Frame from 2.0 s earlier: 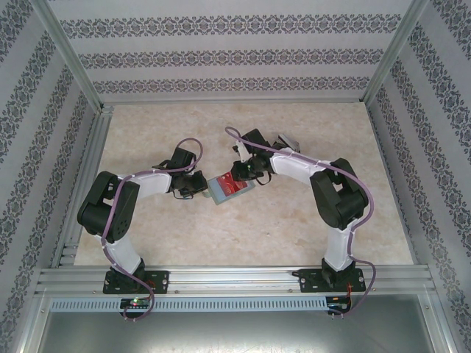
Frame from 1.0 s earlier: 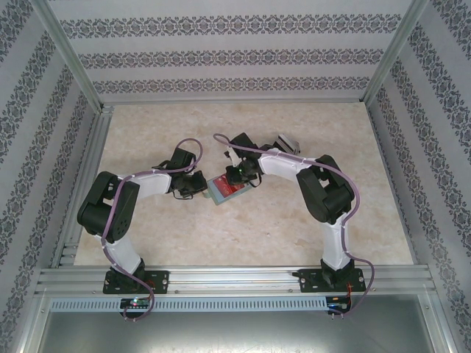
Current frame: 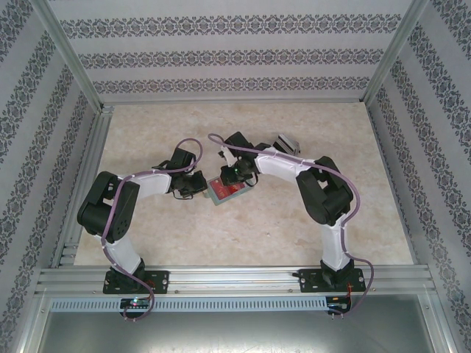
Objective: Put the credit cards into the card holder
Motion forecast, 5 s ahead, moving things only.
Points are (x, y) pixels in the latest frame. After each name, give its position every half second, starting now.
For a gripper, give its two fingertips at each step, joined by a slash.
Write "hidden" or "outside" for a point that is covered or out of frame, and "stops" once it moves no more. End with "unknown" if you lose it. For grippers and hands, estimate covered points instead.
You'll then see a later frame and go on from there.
robot's left gripper: (204, 188)/(205, 187) (204, 188)/(205, 187) (204, 188)/(205, 187) (204, 188)/(205, 187) (204, 188)/(206, 187) (202, 190)/(211, 186) (210, 188)/(212, 187) (211, 181)/(211, 181) stops

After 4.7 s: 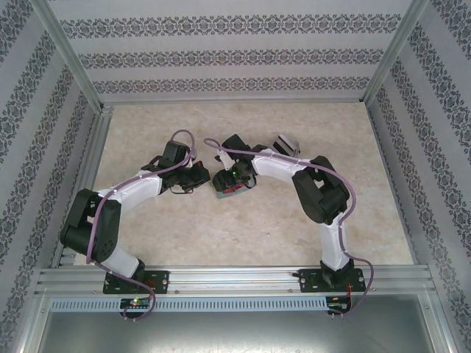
red credit card: (228, 183) (228, 183) (230, 181) (233, 178) (236, 175) stops
robot's left gripper: (210, 178)/(210, 178) (210, 178)/(210, 178) (210, 176)/(211, 176) (211, 175)/(211, 174) (211, 174)/(211, 174) (211, 174)/(211, 174) (210, 174)/(210, 174) (203, 179)/(209, 177) (192, 177)/(202, 173) (207, 160)/(216, 156) (236, 164)/(245, 161)
robot's right gripper: (218, 187)/(230, 183) (219, 187)/(229, 183) (222, 184)/(231, 181) (226, 179)/(235, 176) (230, 177)/(239, 174) (234, 175)/(243, 172) (241, 171)/(251, 169) (244, 171)/(253, 169) (252, 161)/(262, 160) (286, 139)/(297, 140) (296, 140)/(306, 141)

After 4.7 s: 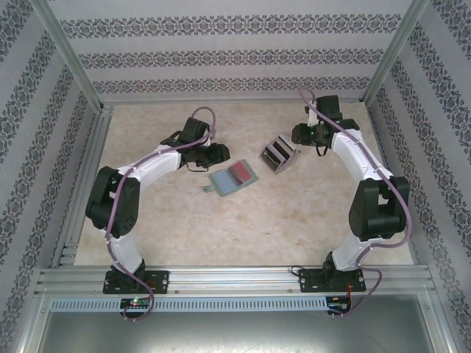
robot's left gripper: (219, 161)/(228, 158) (245, 166)/(253, 163) (257, 177)/(265, 174) (258, 177)/(266, 175) (258, 177)/(266, 175) (258, 177)/(266, 175) (258, 177)/(266, 175) (256, 180)/(264, 178) (252, 178)/(260, 176) (259, 160)/(267, 157) (259, 163)/(267, 160)
robot's right gripper: (296, 137)/(306, 138) (296, 139)/(305, 140) (295, 141)/(303, 141) (294, 140)/(300, 140) (295, 141)/(297, 141) (292, 142)/(293, 142) (290, 143)/(294, 142) (288, 136)/(297, 136) (288, 144)/(297, 144) (286, 143)/(295, 144) (282, 146)/(291, 146)

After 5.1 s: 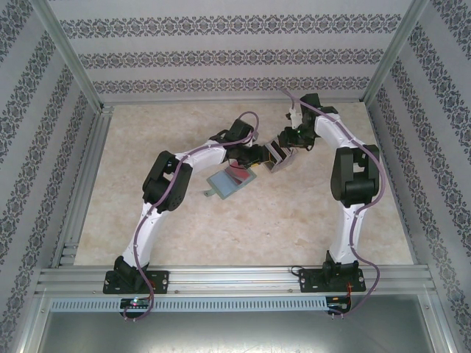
white card with black stripe: (285, 144) (285, 144) (285, 144) (285, 143) (286, 143) (286, 142) (289, 141) (290, 134) (267, 139) (256, 145) (250, 147)
robot's left gripper: (259, 163)/(267, 160) (261, 162)/(269, 159) (261, 162)/(269, 159) (261, 162)/(269, 159) (261, 162)/(269, 159) (262, 162)/(269, 159) (261, 162)/(269, 159) (258, 160)/(266, 157) (248, 152)/(255, 149) (244, 156)/(249, 152) (243, 153)/(247, 149)
robot's right gripper: (282, 146)/(290, 146) (281, 146)/(289, 146) (281, 145)/(289, 145) (282, 143)/(289, 143) (285, 142)/(289, 142) (286, 142)/(290, 142) (292, 138)/(294, 138) (294, 131)/(296, 131) (270, 138)/(270, 139) (259, 147)/(259, 148) (255, 148)/(255, 149)

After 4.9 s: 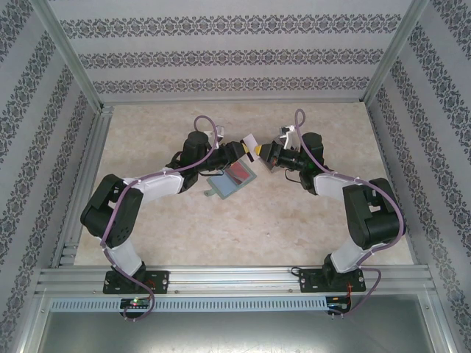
white card with black stripe: (250, 147) (250, 147) (250, 148) (250, 147) (247, 151) (240, 159) (232, 176) (228, 185) stops
robot's left gripper: (242, 154)/(247, 150) (244, 151)/(248, 148) (244, 151)/(248, 147) (242, 154)/(246, 150) (242, 150)/(245, 147) (240, 153)/(240, 152) (221, 177)/(221, 177) (223, 182)/(223, 182) (223, 180)/(223, 180) (225, 179)/(225, 178) (222, 181)/(222, 181)
robot's right gripper: (255, 149)/(256, 149) (254, 149)/(255, 149) (255, 149)/(255, 149) (255, 148)/(256, 149) (251, 151)/(251, 151) (250, 153)/(252, 155) (242, 161)/(245, 162) (242, 167)/(243, 168) (240, 172)/(242, 172) stops

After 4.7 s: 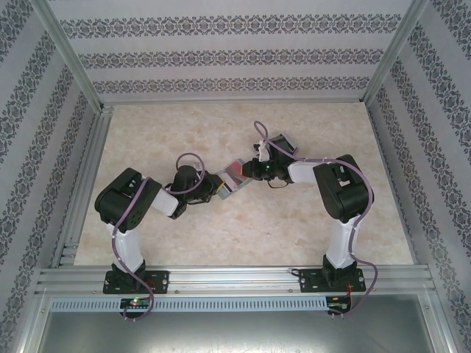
white card with black stripe: (228, 182) (229, 182) (230, 181) (230, 180) (230, 180) (230, 180) (230, 180) (230, 181) (231, 180) (232, 176) (234, 173)

